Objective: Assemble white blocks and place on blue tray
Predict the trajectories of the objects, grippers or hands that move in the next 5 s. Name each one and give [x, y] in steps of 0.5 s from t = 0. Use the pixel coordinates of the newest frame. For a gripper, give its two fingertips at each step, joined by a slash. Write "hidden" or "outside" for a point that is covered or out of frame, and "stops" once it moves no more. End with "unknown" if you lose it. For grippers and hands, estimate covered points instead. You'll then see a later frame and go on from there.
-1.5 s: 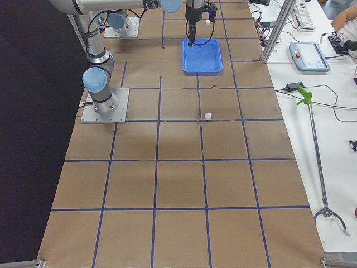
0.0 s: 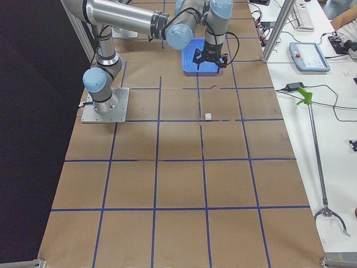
white block: hidden hidden hidden [209, 22] [208, 33] [204, 42] [199, 50] [197, 53] stops
left gripper: [198, 70]/[218, 73] [200, 84]/[217, 87] [201, 99]/[216, 101] [203, 113]/[215, 116] [203, 115]/[214, 117] [204, 116]/[213, 118] [205, 116]/[211, 117] [205, 116]/[211, 117] [206, 109]/[212, 110] [208, 97]/[214, 98] [210, 86]/[215, 87]
right gripper: outside outside outside [209, 25]/[210, 22] [207, 34]/[210, 32] [202, 42]/[207, 41] [196, 50]/[202, 50] [195, 51]/[201, 51] [193, 47]/[201, 47] [192, 40]/[202, 40] [191, 33]/[203, 32]

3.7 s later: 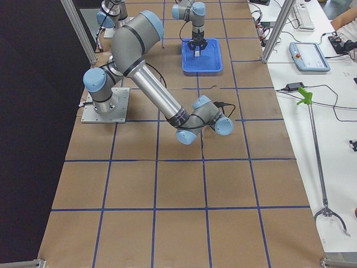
left gripper: [205, 116]/[211, 117] [207, 105]/[213, 106] [209, 94]/[214, 95] [209, 81]/[214, 82] [206, 65]/[212, 67] [202, 59]/[207, 60] [197, 57]/[202, 58] [195, 56]/[200, 57] stops
right gripper: [194, 52]/[200, 52] [193, 45]/[201, 45] [192, 38]/[202, 37] [191, 33]/[203, 32] outside outside outside outside outside outside outside

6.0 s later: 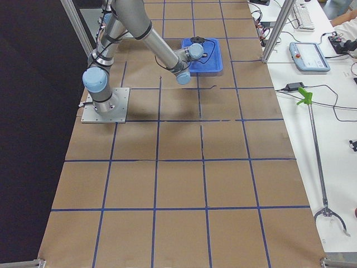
left gripper: [194, 55]/[199, 56] [194, 55]/[199, 56] [194, 55]/[199, 56] [194, 55]/[200, 56] [192, 54]/[202, 56] [196, 51]/[207, 56] [201, 50]/[211, 56] [203, 54]/[210, 55] [206, 59]/[210, 55] [197, 52]/[200, 48] [192, 48]/[194, 44]

